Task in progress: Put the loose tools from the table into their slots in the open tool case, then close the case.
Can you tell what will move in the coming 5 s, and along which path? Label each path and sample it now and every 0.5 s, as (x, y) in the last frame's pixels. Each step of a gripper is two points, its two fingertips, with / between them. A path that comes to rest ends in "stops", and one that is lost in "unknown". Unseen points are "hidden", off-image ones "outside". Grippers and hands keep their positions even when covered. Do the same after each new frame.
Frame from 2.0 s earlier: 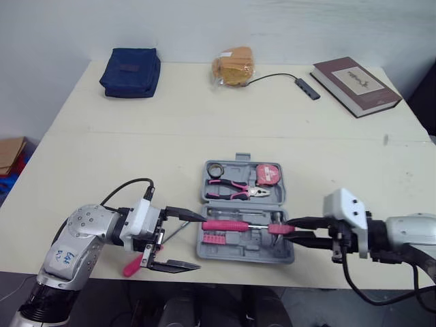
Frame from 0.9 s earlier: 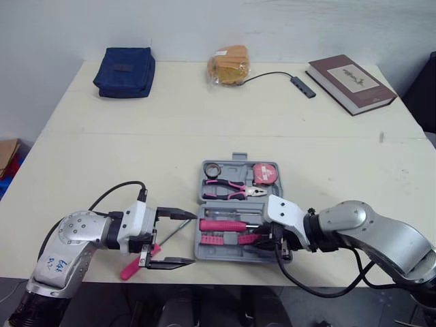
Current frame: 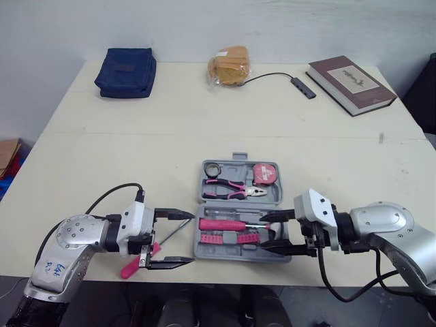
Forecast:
pink-handled screwdriver: (154, 249) (154, 249) (154, 249) (154, 249) (154, 249) (151, 250) (147, 252) (148, 251) (149, 250) (163, 247) (199, 241)
left gripper: (195, 217)/(195, 260) (196, 215)/(196, 257) (196, 214)/(197, 256) (192, 212)/(195, 254) (148, 205)/(159, 239) (69, 199)/(94, 221) (59, 205)/(88, 228) (107, 223)/(130, 249) (128, 243)/(145, 263) (142, 248)/(151, 261) (176, 237)/(180, 252)
right gripper: (259, 219)/(259, 246) (255, 228)/(255, 232) (253, 232)/(253, 236) (257, 232)/(257, 235) (311, 204)/(305, 220) (403, 170)/(383, 204) (395, 163)/(373, 195) (314, 172)/(306, 212) (284, 206)/(287, 255) (292, 212)/(295, 259) (310, 217)/(309, 262)

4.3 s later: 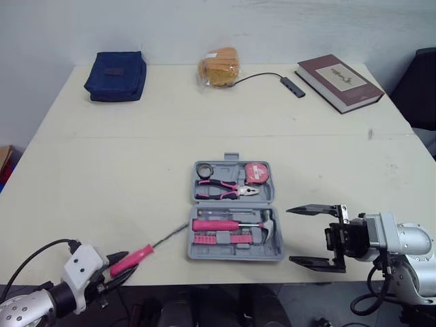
pink-handled screwdriver: (149, 249) (185, 243) (221, 237) (234, 239) (236, 244) (237, 248) stops
left gripper: (129, 252)/(139, 264) (163, 242)/(168, 255) (196, 231)/(198, 246) (212, 228)/(211, 245) (218, 229)/(217, 254) (224, 232)/(223, 254) (230, 238)/(228, 242) (231, 245)/(228, 249) (231, 237)/(229, 241) (230, 224)/(228, 228) (187, 200)/(187, 203)
right gripper: (285, 211)/(289, 258) (303, 215)/(303, 261) (320, 220)/(317, 263) (329, 226)/(324, 269) (328, 226)/(322, 269) (325, 224)/(319, 266) (322, 219)/(313, 259) (320, 216)/(311, 255) (319, 208)/(307, 244) (317, 197)/(302, 228) (289, 209)/(288, 212)

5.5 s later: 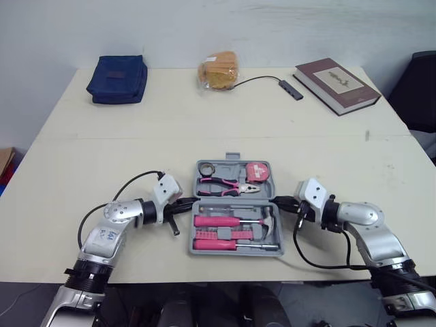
pink bit holder: (242, 234) (241, 225) (242, 223) (243, 223) (243, 223) (241, 221) hidden hidden hidden hidden hidden
pink-handled screwdriver: (236, 245) (235, 235) (236, 233) (238, 233) (237, 233) (235, 231) (235, 227) (235, 223) (235, 221) hidden hidden
grey plastic tool case: (236, 208) (235, 199) (236, 197) (237, 196) (237, 196) (235, 196) (237, 198) (238, 201) (239, 203) stops
left gripper: (200, 198)/(199, 202) (200, 192)/(198, 196) (184, 180)/(189, 187) (202, 172)/(202, 175) (204, 172)/(204, 174) (201, 171)/(202, 175) (188, 170)/(194, 179) (176, 168)/(187, 182) (175, 166)/(187, 182) (191, 164)/(198, 174) (207, 162)/(209, 167)
right gripper: (270, 199)/(270, 202) (270, 193)/(270, 196) (279, 181)/(276, 191) (266, 169)/(266, 172) (266, 174)/(266, 177) (267, 172)/(267, 176) (276, 175)/(272, 184) (285, 179)/(276, 193) (288, 189)/(279, 204) (284, 210)/(278, 220) (279, 231)/(277, 236)

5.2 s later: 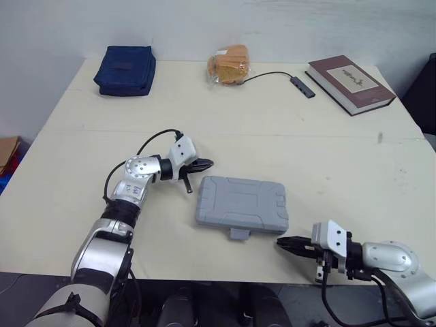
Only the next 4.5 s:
grey plastic tool case: (242, 206) (240, 205) (239, 205) (239, 205) (239, 205) (237, 205) (230, 205) stops
left gripper: (213, 161)/(213, 164) (209, 183)/(209, 186) (205, 204)/(204, 207) (224, 202)/(223, 206) (242, 201)/(242, 204) (255, 199)/(255, 202) (250, 195)/(249, 197) (239, 192)/(238, 194) (178, 175)/(182, 181) (114, 181)/(133, 204)
right gripper: (277, 240)/(277, 243) (273, 222)/(273, 225) (269, 205)/(269, 208) (268, 208)/(268, 211) (267, 211)/(267, 214) (264, 214)/(264, 217) (256, 215)/(255, 218) (266, 209)/(266, 212) (315, 198)/(311, 207) (345, 176)/(330, 208)

